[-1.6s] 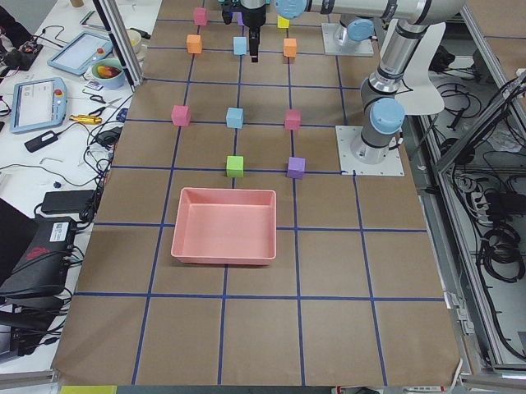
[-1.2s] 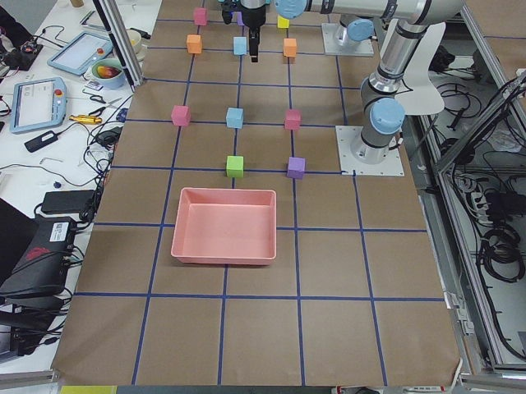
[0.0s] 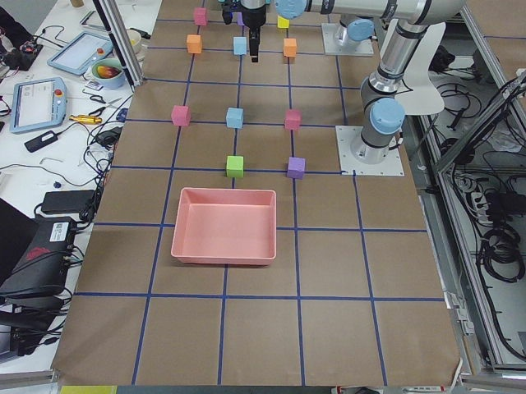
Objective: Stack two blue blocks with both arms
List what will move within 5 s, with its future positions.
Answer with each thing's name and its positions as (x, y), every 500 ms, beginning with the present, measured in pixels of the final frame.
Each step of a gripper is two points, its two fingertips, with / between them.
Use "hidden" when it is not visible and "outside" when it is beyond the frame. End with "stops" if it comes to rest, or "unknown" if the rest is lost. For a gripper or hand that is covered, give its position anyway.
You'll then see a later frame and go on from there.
light blue block: (240, 46) (240, 46) (240, 46) (240, 46) (240, 46) (240, 46) (240, 46) (239, 44) (246, 48) (261, 59) (276, 70)
robot's right gripper: outside outside outside (246, 3)/outside (235, 27)/(235, 15) (237, 44)/(237, 34) (241, 49)/(241, 38) (241, 48)/(241, 42) (241, 45)/(242, 39) (257, 63)/(258, 57) (277, 75)/(278, 68)

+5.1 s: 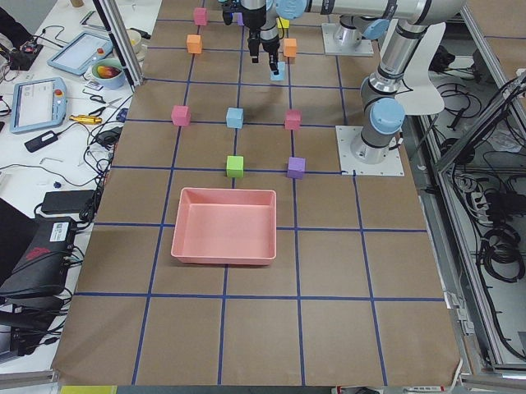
light blue block: (278, 71) (278, 75) (279, 79) stops
light blue block: (235, 117) (235, 117) (235, 117) (235, 117) (235, 117) (235, 117) (235, 117) (234, 117) (234, 117) (243, 103) (257, 80)
robot's left gripper: (255, 63)/(257, 46) (256, 63)/(257, 47) (256, 63)/(257, 47) (256, 64)/(257, 47) (255, 68)/(257, 51) (248, 92)/(250, 75) (240, 115)/(241, 99) (237, 126)/(238, 110) (237, 127)/(238, 114) (236, 115)/(237, 105) (253, 83)/(254, 74)
robot's right gripper: (278, 75)/(279, 68) (280, 78)/(281, 72) (280, 83)/(280, 77) (279, 84)/(280, 78) (274, 82)/(276, 71) (264, 65)/(266, 54) (250, 25)/(251, 13) outside outside stops

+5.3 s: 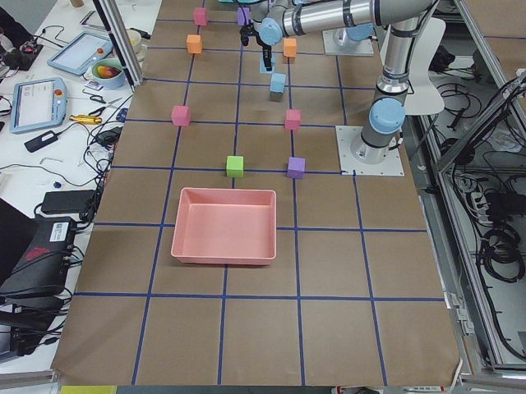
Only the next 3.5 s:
light blue block: (267, 64) (274, 68) (280, 72) stops
robot's left gripper: (270, 72)/(271, 63) (283, 80)/(283, 72) (282, 81)/(283, 73) (281, 81)/(282, 72) (276, 75)/(278, 61) (261, 49)/(262, 33) (255, 49)/(255, 32) (242, 53)/(243, 37)

